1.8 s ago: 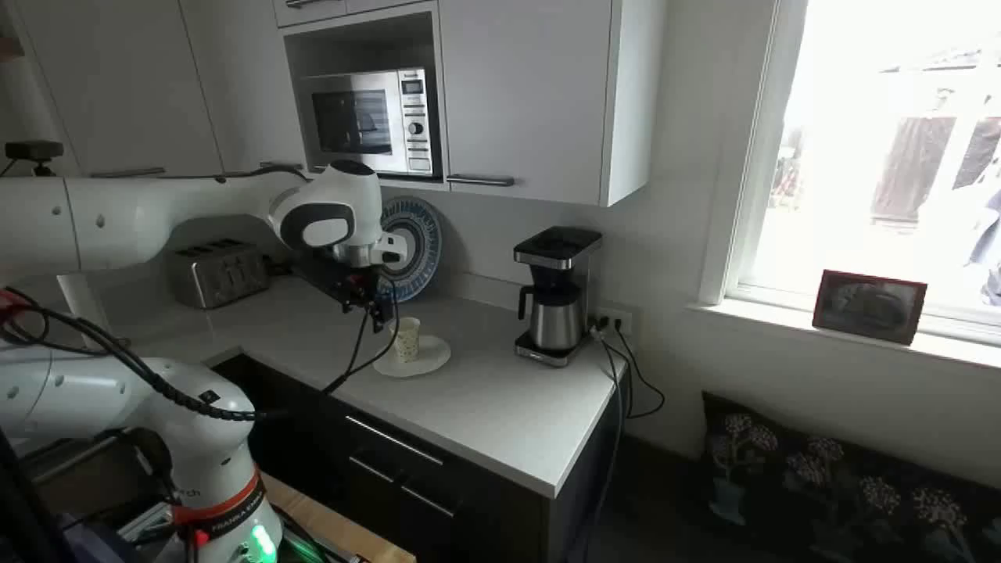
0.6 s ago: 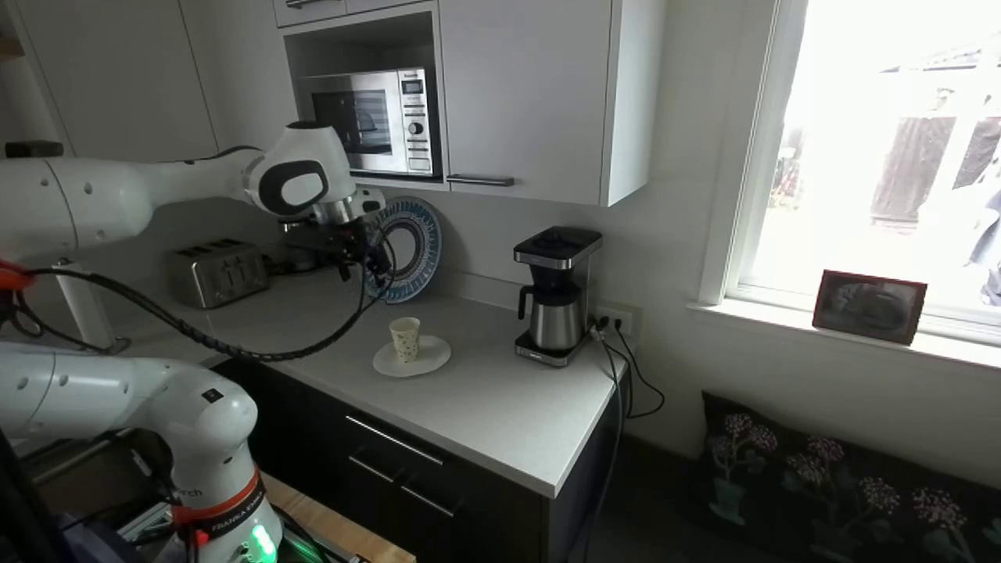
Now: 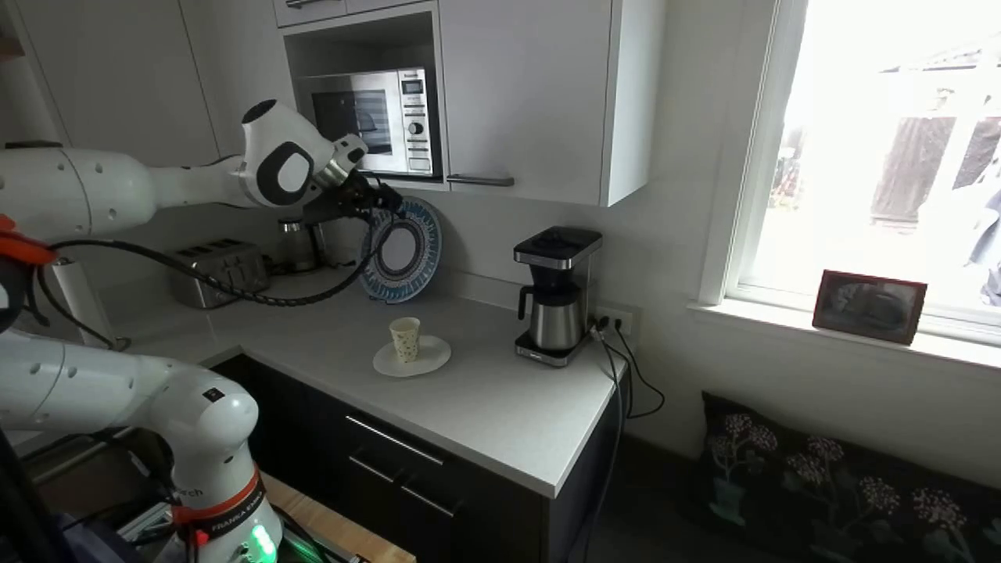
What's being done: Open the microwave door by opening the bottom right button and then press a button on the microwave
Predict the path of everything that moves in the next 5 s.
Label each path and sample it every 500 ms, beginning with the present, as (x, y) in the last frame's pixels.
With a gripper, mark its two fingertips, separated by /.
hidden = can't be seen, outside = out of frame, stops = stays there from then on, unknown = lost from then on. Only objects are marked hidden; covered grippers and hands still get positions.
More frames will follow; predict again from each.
gripper: (406, 218)/(378, 224) (408, 214)/(381, 221) (408, 205)/(381, 204) (406, 184)/(379, 186) (408, 172)/(388, 175) (410, 169)/(406, 170) (416, 165)/(415, 165) stops

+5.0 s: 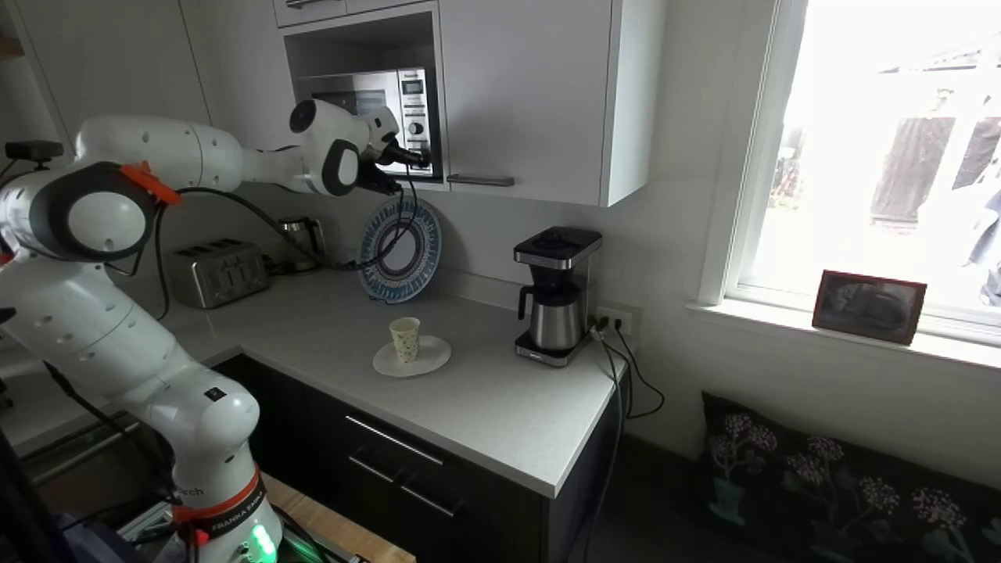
silver microwave door: (353, 122) (352, 122) (350, 122) (349, 122) (346, 123) (344, 124) (342, 124) (340, 124) (334, 124) (325, 124) (312, 124)
gripper: (423, 165)/(423, 165) (425, 166)/(425, 166) (425, 166)/(425, 166) (424, 166)/(424, 167) (422, 171)/(409, 173) (420, 160)/(392, 165) (417, 155)/(389, 161) (412, 158)/(383, 160) (403, 164)/(371, 161) (380, 165)/(345, 158) (348, 162)/(310, 153)

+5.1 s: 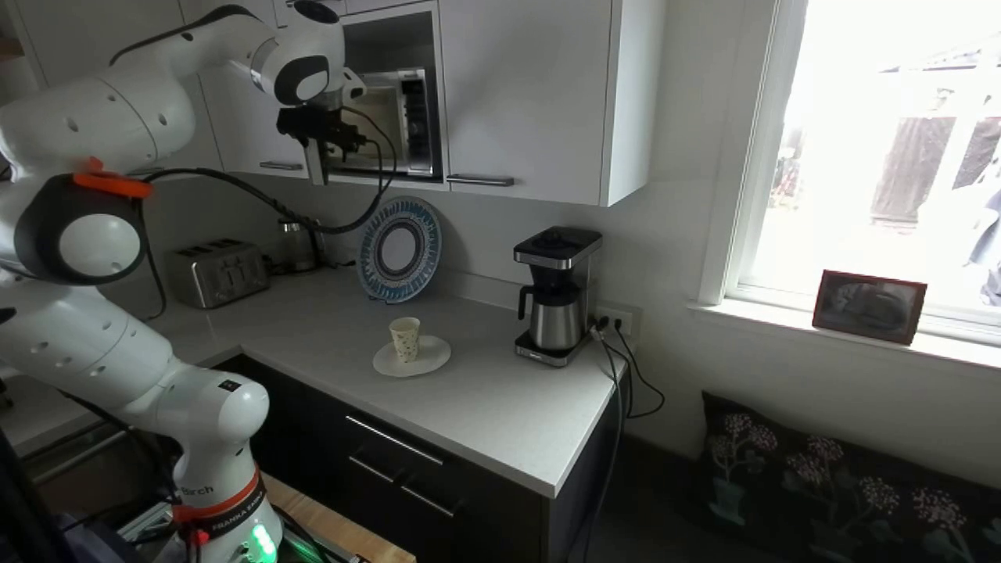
gripper: (346, 161)/(307, 153) (363, 143)/(324, 140) (394, 125)/(358, 131) (406, 143)/(376, 148) (406, 145)/(377, 149) (413, 145)/(386, 149) (410, 152)/(399, 153) (409, 155)/(409, 155) stops

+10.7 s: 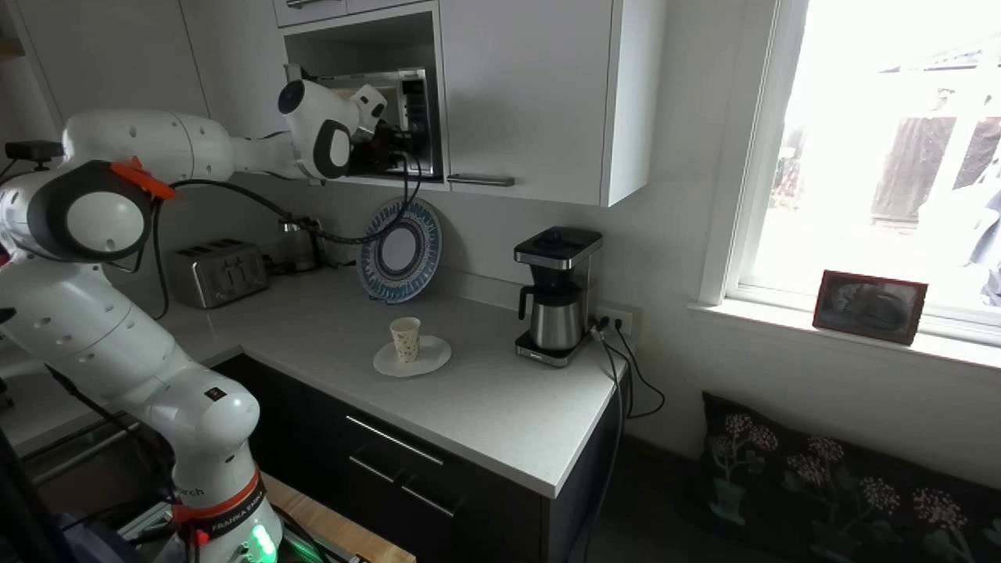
gripper: (416, 152)/(415, 152) (418, 152)/(417, 152) (419, 151)/(418, 151) (419, 152)/(418, 152) (419, 152)/(419, 152) (418, 152)/(418, 152) (418, 152)/(418, 152) (418, 151)/(418, 151) (427, 143)/(417, 144) (423, 138)/(396, 141) (411, 137)/(382, 141)

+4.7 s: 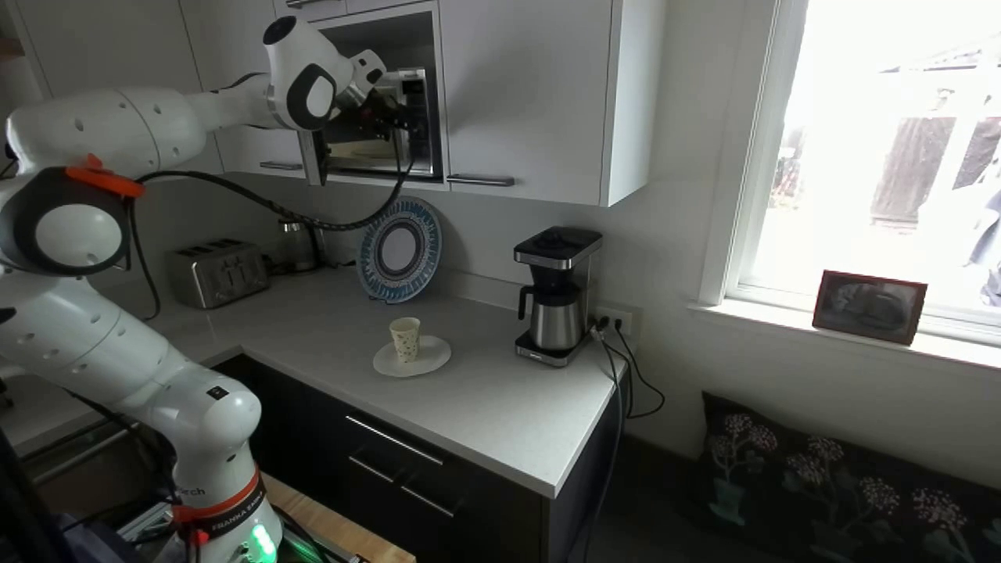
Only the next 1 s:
gripper: (420, 136)/(392, 140) (404, 137)/(376, 141) (394, 128)/(365, 132)

